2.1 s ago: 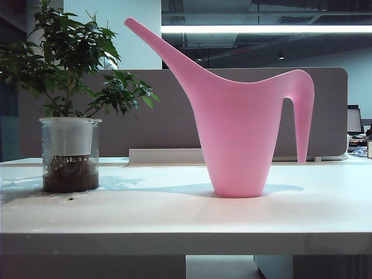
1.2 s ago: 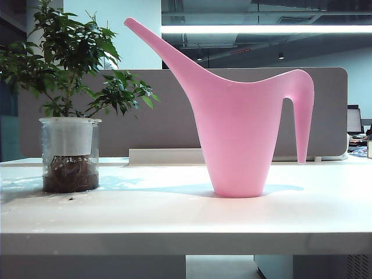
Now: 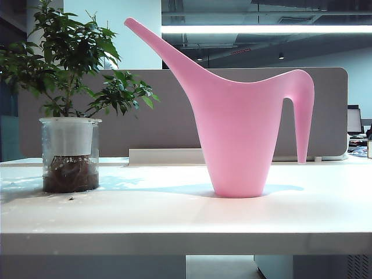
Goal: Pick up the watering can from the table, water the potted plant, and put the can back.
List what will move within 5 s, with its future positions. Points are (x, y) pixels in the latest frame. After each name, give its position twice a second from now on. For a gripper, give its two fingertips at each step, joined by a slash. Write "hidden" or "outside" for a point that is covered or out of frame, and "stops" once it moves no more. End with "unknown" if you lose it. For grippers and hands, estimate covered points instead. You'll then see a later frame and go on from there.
pink watering can: (235, 116) (235, 116) (235, 116) (235, 116) (235, 116) (235, 116) (235, 115) (236, 114) (231, 71) (224, 1) (221, 22)
robot's right gripper: outside outside outside outside (356, 91)/(357, 91) (318, 116)/(346, 116) (294, 126)/(319, 127) (284, 112)/(298, 112) (286, 23)/(296, 22) outside outside

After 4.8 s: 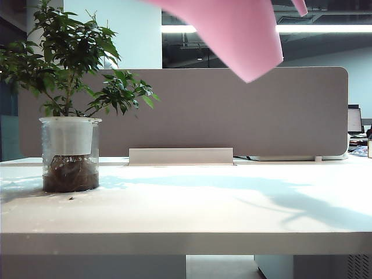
pink watering can: (220, 10) (223, 41) (217, 19) (212, 15) (209, 17) (211, 18) (211, 18) (212, 19) (201, 35) (223, 57) (243, 91)
robot's right gripper: outside outside outside outside outside outside outside outside (240, 1)/outside (271, 51)/(282, 50) (295, 90)/(305, 90)

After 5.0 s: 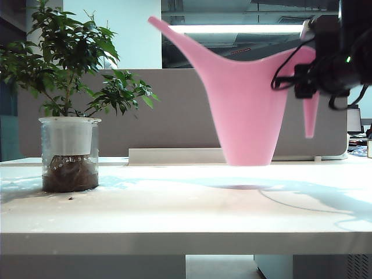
pink watering can: (244, 90) (236, 108) (233, 116) stops
robot's left gripper: outside outside outside outside outside outside outside outside outside outside (13, 71)/(13, 71)
robot's right gripper: (295, 89)/(306, 88) (286, 109)/(297, 109) (284, 113)/(295, 113) (271, 115)/(305, 115) (297, 95)/(337, 95) (358, 74)/(361, 74) outside outside stops

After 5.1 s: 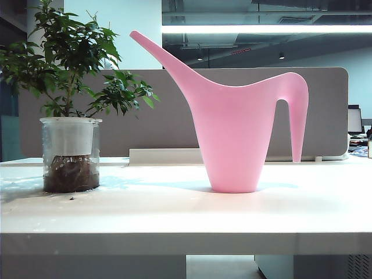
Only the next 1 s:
robot's left gripper: (5, 79)/(5, 79) outside outside

